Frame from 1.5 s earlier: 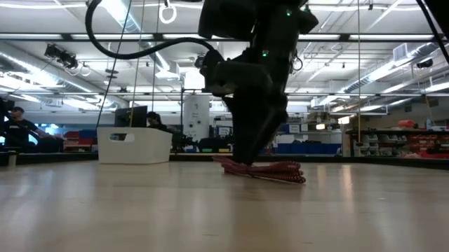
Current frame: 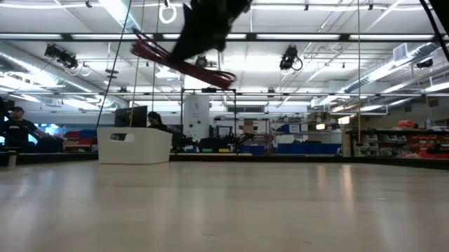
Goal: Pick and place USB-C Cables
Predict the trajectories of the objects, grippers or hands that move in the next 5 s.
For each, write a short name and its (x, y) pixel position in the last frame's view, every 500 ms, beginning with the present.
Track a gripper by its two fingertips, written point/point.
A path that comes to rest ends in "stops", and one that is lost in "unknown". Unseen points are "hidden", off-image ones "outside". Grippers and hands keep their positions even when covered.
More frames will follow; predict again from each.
red braided cable bundle: (182, 62) (179, 58) (177, 55) (175, 52) (173, 48) (171, 45) (170, 45) (158, 53) (146, 68) (141, 86) (138, 107)
robot's left gripper: outside (69, 4)/(55, 4) (104, 38)/(84, 49) (133, 26)/(115, 36) (137, 23)/(122, 37) (144, 26)/(128, 37) (129, 43)/(127, 44) (122, 49)/(120, 50) (116, 56)/(116, 58) (117, 83)/(118, 85) (129, 97)/(131, 99)
robot's right gripper: (171, 63)/(172, 63) (169, 54)/(169, 54) (165, 52)/(165, 53) (153, 42)/(153, 42) (165, 52)/(165, 52) (154, 39)/(154, 39) (154, 39)/(154, 40) (154, 37)/(157, 46) (183, 55)/(187, 72) (190, 25)/(190, 52) (198, 19)/(193, 47)

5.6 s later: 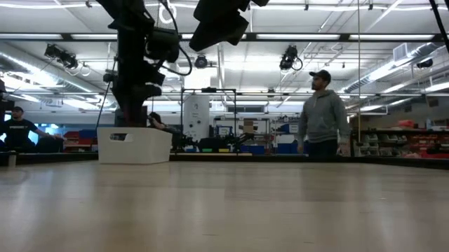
robot's left gripper: (128, 116)/(134, 120) (129, 119)/(137, 123) (122, 122)/(130, 124) (117, 122)/(121, 124) (121, 122)/(121, 122) (135, 118)/(137, 119) (139, 120)/(148, 121) (146, 87)/(147, 82) (21, 31)/outside outside outside
robot's right gripper: (200, 20)/(194, 48) (199, 21)/(194, 48) (199, 21)/(194, 48) (199, 21)/(194, 48) (199, 22)/(194, 49) (199, 22)/(194, 49) (199, 22)/(194, 49) (229, 41)/(218, 65) (438, 118)/(390, 131) outside outside

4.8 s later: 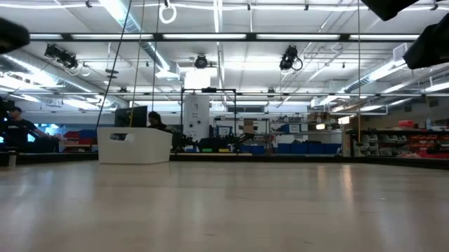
black cable bundle: hidden hidden hidden hidden hidden (152, 106) (142, 125) (136, 136) hidden hidden hidden
robot's left gripper: outside outside outside (59, 126)/(58, 127) (117, 115)/(117, 115) (135, 108)/(136, 108) (125, 127)/(127, 127) (120, 136)/(122, 136) (121, 135)/(127, 136) (150, 112)/(154, 110) (174, 75)/(172, 68)
robot's right gripper: outside outside outside outside outside outside/(407, 119) (444, 125)/(398, 118) (443, 126)/(400, 119) (446, 126)/(402, 119) outside/(423, 122) outside

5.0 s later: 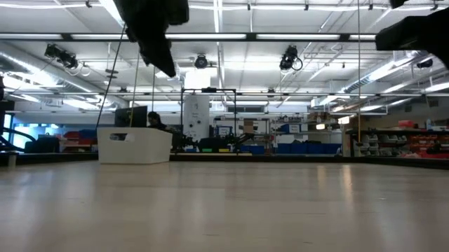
robot's left gripper: (174, 75)/(172, 68) (134, 31)/(120, 19) outside outside outside outside outside outside outside (150, 1)/outside (160, 5)/outside
robot's right gripper: outside outside outside outside outside outside outside outside outside outside (413, 126)/(403, 125)

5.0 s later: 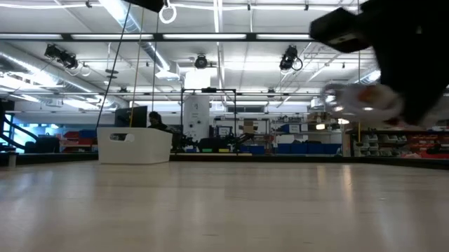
white cable bundle: (389, 106) (279, 110) (222, 114) (198, 96) (173, 64) (167, 56) (171, 65) (180, 78) (196, 85) (218, 86) (222, 74)
robot's left gripper: (160, 5)/outside (143, 13)/(122, 2) (131, 32)/(111, 25) (115, 59)/(102, 52) (91, 84)/(92, 80) (134, 57)/(138, 62) (138, 46)/(144, 52) (137, 58)/(139, 65) (182, 55)/(184, 61) (228, 58)/(229, 60) (218, 27)/(219, 24)
robot's right gripper: (413, 126)/(403, 125) (278, 129)/(275, 128) (227, 127)/(225, 126) (195, 106)/(194, 105) (169, 73)/(169, 71) (165, 64)/(165, 63) (169, 72)/(169, 71) (181, 87)/(182, 86) (185, 83)/(186, 82) (223, 98)/(223, 98) (218, 75)/(218, 76)

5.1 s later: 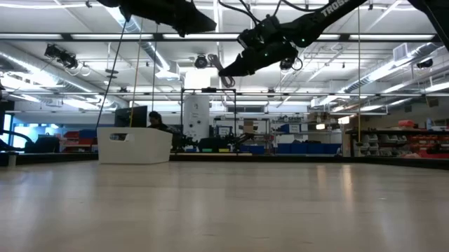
white cable bundle: (222, 71) (220, 67) (216, 64) (212, 61) (212, 64) (192, 70) (161, 92) (136, 109) (134, 114) hidden hidden
robot's left gripper: (215, 26)/(216, 24) (208, 48)/(210, 46) (206, 49)/(210, 45) (210, 50)/(215, 47) (210, 54)/(211, 53) (195, 71)/(196, 71) (167, 87)/(167, 88) (140, 103)/(141, 103) (138, 102)/(140, 104) (160, 97)/(163, 98) (214, 44)/(213, 39)
robot's right gripper: (218, 74)/(218, 74) (215, 68)/(215, 69) (215, 67)/(215, 67) (206, 61)/(206, 61) (208, 64)/(208, 64) (209, 67)/(209, 67) (215, 78)/(216, 77) (215, 78)/(216, 77) (215, 78)/(216, 77) (214, 77)/(215, 77) (233, 94)/(233, 98)

